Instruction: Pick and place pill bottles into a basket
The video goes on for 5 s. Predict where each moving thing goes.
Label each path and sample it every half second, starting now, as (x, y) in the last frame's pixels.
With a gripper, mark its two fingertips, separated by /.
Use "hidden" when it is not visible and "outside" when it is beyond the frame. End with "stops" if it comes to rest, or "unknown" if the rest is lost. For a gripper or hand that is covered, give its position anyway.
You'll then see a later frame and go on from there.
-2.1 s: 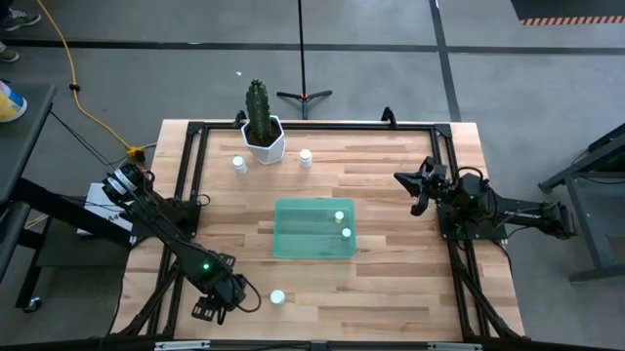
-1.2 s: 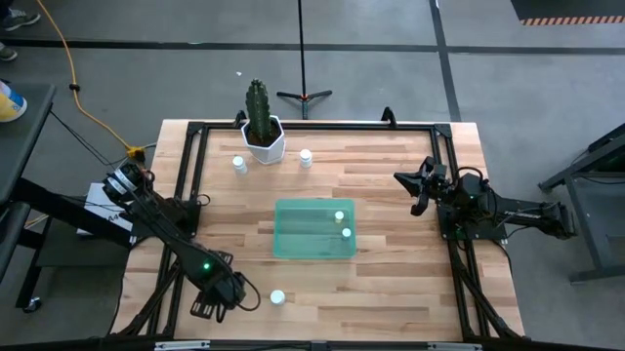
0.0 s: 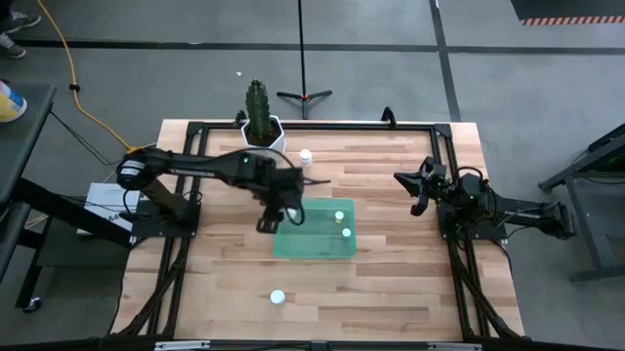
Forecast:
robot's left gripper: (288, 203)/(285, 218) (292, 206)/(289, 219) (293, 208)/(287, 220) (290, 210)/(284, 223) (292, 205)/(283, 222) (301, 190)/(291, 212) (292, 171)/(296, 188) (257, 170)/(264, 183) (236, 160)/(248, 173) (228, 152)/(245, 166) (230, 153)/(246, 167)

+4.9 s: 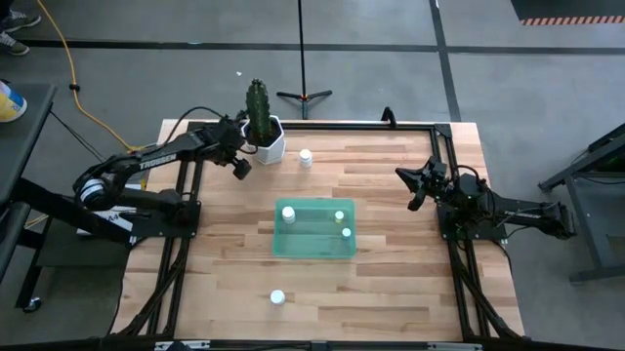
white pill bottle: hidden hidden hidden hidden hidden (258, 181) (275, 186) (288, 225) hidden hidden hidden
robot's left gripper: (231, 153)/(247, 166) (233, 158)/(248, 170) (236, 159)/(246, 169) (236, 163)/(244, 170) (233, 168)/(241, 175) (247, 176)/(254, 185) (271, 180)/(277, 192) (285, 216)/(289, 230) (288, 226)/(290, 239) (287, 226)/(290, 241) (284, 219)/(286, 238)

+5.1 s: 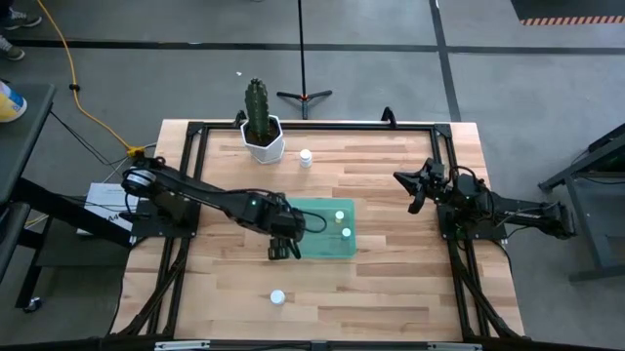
white pill bottle: (277, 297) (277, 297) hidden hidden hidden hidden (265, 300) (263, 297) (265, 308) (259, 309) (266, 309)
robot's left gripper: (287, 219)/(289, 238) (283, 249)/(279, 268) (279, 284)/(271, 310) (283, 290)/(275, 316) (284, 289)/(276, 314) (272, 290)/(269, 314) (268, 290)/(276, 308) (260, 285)/(271, 300) (263, 293)/(275, 306) (258, 291)/(273, 300) (255, 305)/(274, 305)
robot's right gripper: (394, 174)/(394, 174) (393, 175)/(393, 175) (392, 178)/(392, 178) (392, 180)/(392, 180) (392, 180)/(392, 180) (392, 180)/(392, 180) (392, 180)/(392, 180) (392, 180)/(392, 180) (391, 182)/(391, 182) (390, 186)/(390, 186) (390, 187)/(390, 187)

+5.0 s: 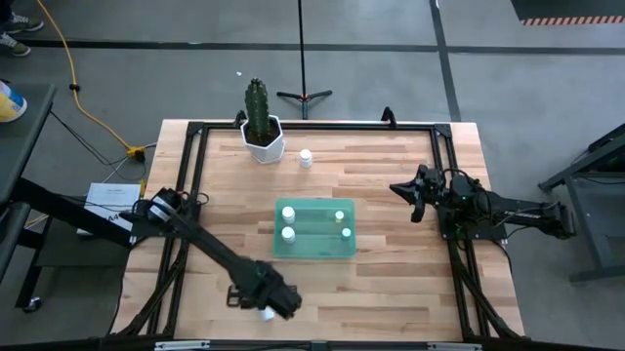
white pill bottle: (266, 309) (271, 308) (277, 307) (279, 304) (296, 280) (321, 239) (326, 209) (319, 206) (313, 202) (313, 202) hidden
robot's left gripper: (255, 305)/(274, 305) (263, 303)/(281, 298) (268, 309)/(286, 305) (269, 303)/(284, 302) (289, 284)/(302, 288) (321, 232)/(331, 240) (325, 204)/(336, 212) (317, 201)/(328, 208) (310, 197)/(322, 203) stops

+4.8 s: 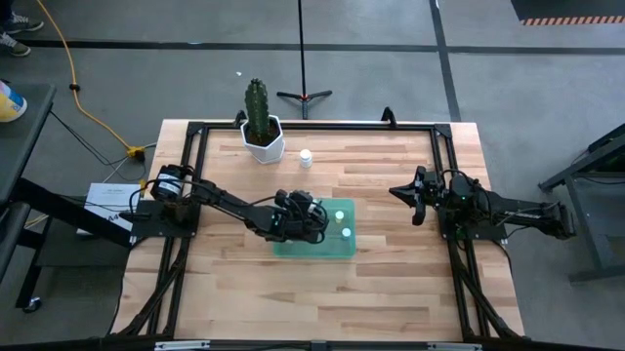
robot's left gripper: (309, 193)/(323, 201) (314, 191)/(328, 200) (337, 172)/(351, 184) (321, 140)/(336, 150) (302, 128)/(317, 135) (299, 142)/(313, 150) (303, 149)/(316, 158) (301, 147)/(313, 155) (300, 152)/(312, 161) stops

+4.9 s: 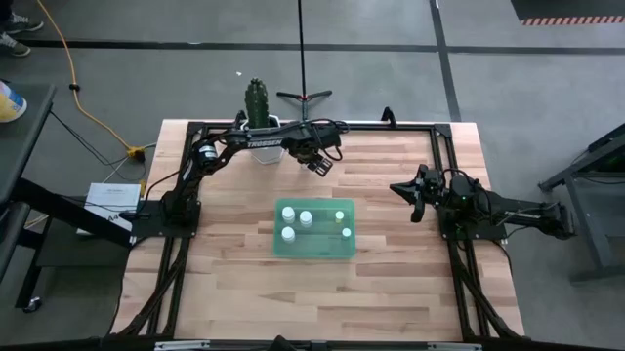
white pill bottle: (305, 160) hidden hidden hidden hidden hidden hidden (321, 237) stops
robot's left gripper: (300, 156)/(310, 162) (301, 157)/(310, 164) (320, 170)/(327, 180) (322, 214)/(326, 227) (320, 229)/(323, 242) (319, 227)/(323, 245) (333, 215)/(336, 231) (386, 197)/(387, 201) (372, 178)/(372, 181) (290, 181)/(290, 183) (252, 190)/(252, 191)

